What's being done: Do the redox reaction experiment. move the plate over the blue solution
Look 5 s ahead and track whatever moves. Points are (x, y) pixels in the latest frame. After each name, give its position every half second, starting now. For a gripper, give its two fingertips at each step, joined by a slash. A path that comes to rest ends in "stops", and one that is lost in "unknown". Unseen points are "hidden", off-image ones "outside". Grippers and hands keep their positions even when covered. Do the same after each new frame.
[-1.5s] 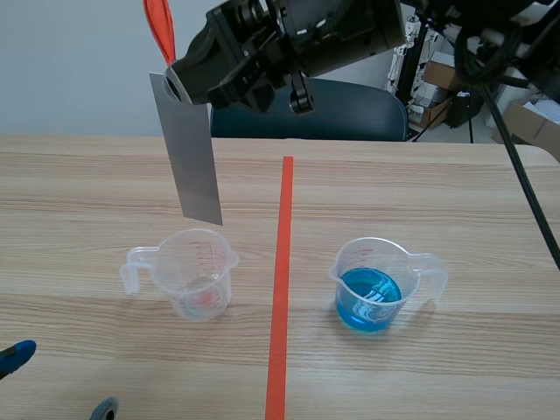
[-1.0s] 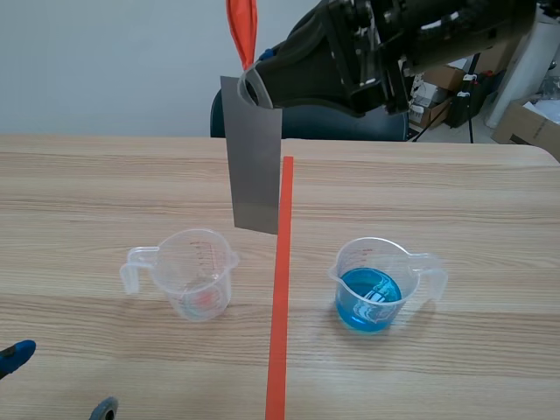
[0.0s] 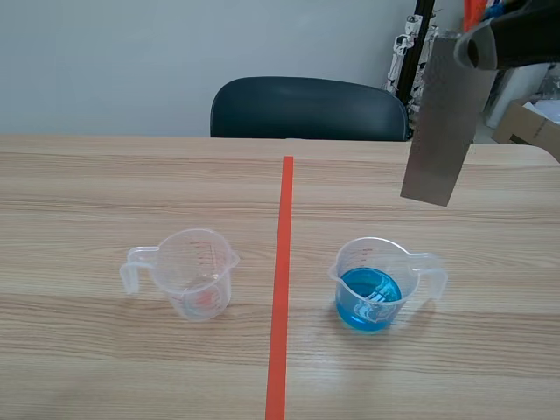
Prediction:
metal plate with orange tab: (448, 113) (412, 129) (395, 152) (411, 148) (426, 141) (425, 142) (426, 133) stops
robot's left gripper: outside outside outside outside outside (81, 152)/(81, 152) (190, 179)/(190, 179) (249, 186)/(249, 186) (290, 153)/(290, 153) (318, 178)/(318, 178) (325, 176)/(325, 176)
robot's right gripper: (471, 47)/(471, 46) (429, 73)/(429, 72) (409, 84)/(409, 83) (436, 90)/(436, 89) (456, 84)/(456, 83) (445, 94)/(446, 93) (449, 78)/(449, 77) stops

